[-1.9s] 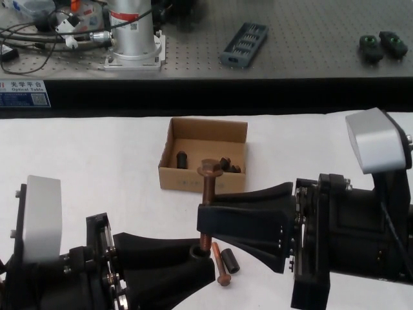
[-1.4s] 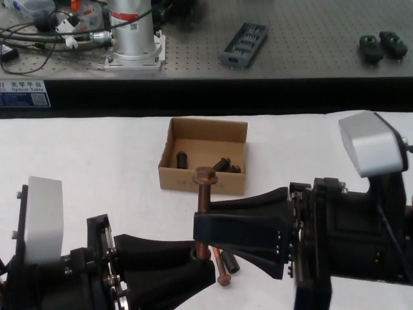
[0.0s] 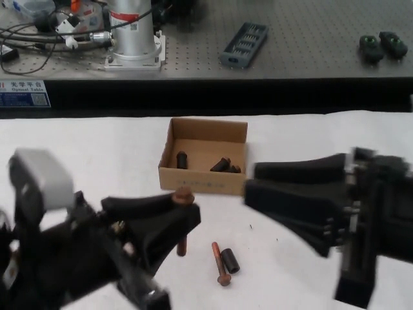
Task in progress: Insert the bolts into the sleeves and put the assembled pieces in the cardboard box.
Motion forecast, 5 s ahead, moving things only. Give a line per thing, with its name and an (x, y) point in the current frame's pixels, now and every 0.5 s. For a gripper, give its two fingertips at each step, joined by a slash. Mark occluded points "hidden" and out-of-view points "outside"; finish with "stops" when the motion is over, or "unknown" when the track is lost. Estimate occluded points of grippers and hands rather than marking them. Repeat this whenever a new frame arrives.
copper bolt: (183, 220) (205, 143) (222, 113) (219, 130) (205, 161) (196, 166) (195, 163) (195, 163) hidden hidden hidden
black sleeve: (183, 212) hidden hidden hidden hidden (198, 165) (195, 163) (195, 163) hidden hidden hidden
left gripper: (197, 215)/(177, 201) (217, 133)/(201, 126) (231, 106)/(217, 99) (229, 125)/(215, 117) (215, 155)/(203, 149) (217, 160)/(196, 148) (204, 141)/(191, 130) (176, 164)/(191, 153) (192, 258)/(207, 242) (204, 269)/(220, 252) (214, 279)/(229, 262)
right gripper: (247, 193)/(257, 172) outside outside outside outside outside outside (369, 253)/(375, 241) (395, 283)/(399, 271) outside outside

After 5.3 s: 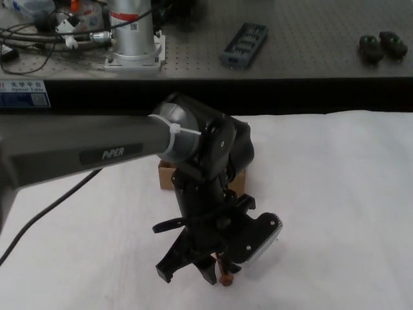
copper bolt: (222, 265) (224, 265) (224, 264) (245, 220) (271, 165) (257, 176) (233, 204) (229, 206) (225, 212) (225, 209) (227, 202)
black sleeve: (231, 262) hidden hidden hidden (298, 196) (298, 196) (298, 196) (298, 196) (298, 196) (297, 186) (296, 173)
left gripper: (214, 283)/(230, 265) (219, 280)/(234, 262) (220, 279)/(230, 268) (247, 232)/(250, 222) (279, 173)/(277, 162) (270, 179)/(262, 167) (250, 202)/(238, 188) (246, 203)/(233, 190) (241, 210)/(229, 196) (241, 206)/(229, 192) (243, 199)/(230, 186)
right gripper: outside outside outside outside outside outside (309, 160)/(319, 142) (294, 179)/(303, 159) (289, 194)/(298, 175) (287, 187)/(296, 170) (286, 174)/(294, 161)

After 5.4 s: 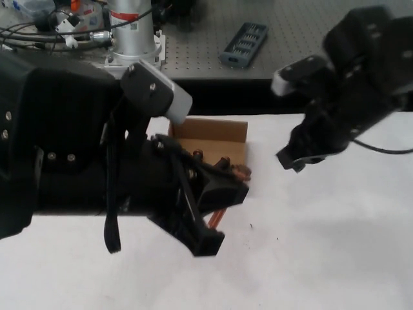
copper bolt: (228, 197) (234, 191) (241, 185) (245, 172) (245, 157) (245, 152) (247, 148) (249, 150) (248, 150) (248, 154) (248, 161)
black sleeve: (295, 163) (276, 185) (257, 208) (247, 227) (247, 225) (243, 212) (257, 189) (244, 201) (246, 198) stops
left gripper: (245, 193)/(232, 181) (249, 186)/(236, 175) (254, 179)/(240, 170) (257, 164)/(242, 157) (257, 147)/(241, 142) (256, 143)/(241, 137) (259, 138)/(243, 132) (261, 139)/(245, 134) (260, 139)/(244, 133) (260, 144)/(244, 139) (259, 152)/(244, 146)
right gripper: (285, 164)/(293, 154) (267, 190)/(277, 176) (248, 217)/(260, 199) (239, 237)/(252, 218) (237, 235)/(252, 218) (233, 222)/(249, 205) (247, 200)/(265, 182) (234, 210)/(250, 194) (236, 207)/(253, 191) (237, 202)/(254, 186) (236, 203)/(254, 188)

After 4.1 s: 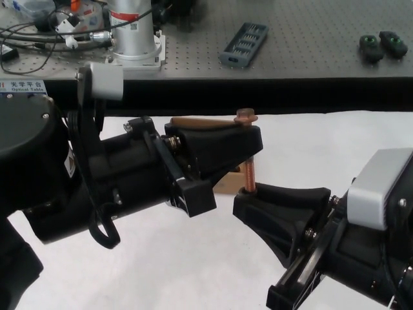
copper bolt: (248, 150) (248, 155) (248, 163) (250, 176) (264, 173) (281, 170) (258, 149) (225, 124) (220, 135) (216, 146) (211, 151)
black sleeve: (247, 197) (248, 193) (246, 196) hidden (267, 163) (280, 160) (256, 140) (222, 116) (217, 126) (212, 137) (208, 144)
left gripper: (259, 139)/(243, 133) (260, 146)/(244, 140) (259, 154)/(243, 147) (272, 175)/(243, 158) (270, 165)/(243, 145) (228, 155)/(199, 142) (188, 171)/(158, 160) (151, 192)/(121, 183) (125, 214)/(103, 206) (98, 236)/(85, 229) (88, 246)/(78, 239)
right gripper: (236, 206)/(254, 191) (237, 201)/(255, 185) (236, 205)/(254, 189) (240, 200)/(258, 184) (255, 176)/(271, 158) (269, 162)/(286, 150) (246, 142)/(260, 131) (213, 119)/(223, 109) (209, 128)/(220, 118) (205, 137)/(216, 127) (204, 115)/(218, 105)

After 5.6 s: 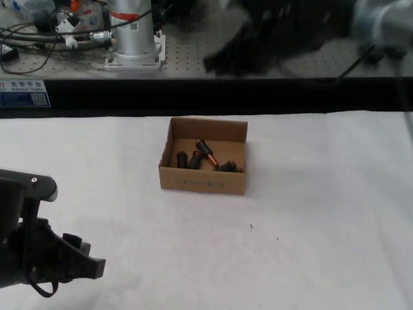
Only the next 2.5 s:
left gripper: (87, 249)/(78, 242) (62, 217)/(31, 210) (26, 251)/(0, 247) outside outside outside
right gripper: (206, 65)/(225, 52) (261, 76)/(278, 56) (329, 149)/(344, 138) (357, 187)/(374, 176) outside outside

